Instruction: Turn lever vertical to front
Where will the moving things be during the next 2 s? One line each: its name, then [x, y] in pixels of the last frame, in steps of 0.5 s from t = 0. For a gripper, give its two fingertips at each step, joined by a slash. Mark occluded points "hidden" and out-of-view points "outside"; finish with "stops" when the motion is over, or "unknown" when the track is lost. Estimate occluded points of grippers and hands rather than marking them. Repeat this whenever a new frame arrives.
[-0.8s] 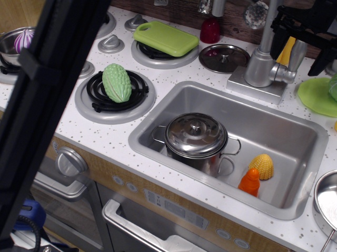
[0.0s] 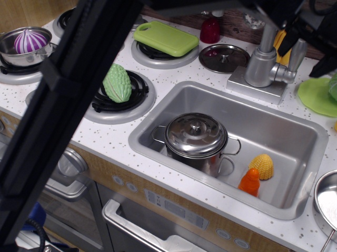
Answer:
silver faucet lever: [294, 60] [294, 59] [294, 60] [293, 64] [290, 74]
black robot gripper: [281, 55]/[312, 76] [284, 45]/[312, 64] [286, 44]/[309, 59] [286, 51]/[306, 62] [281, 71]/[300, 79]

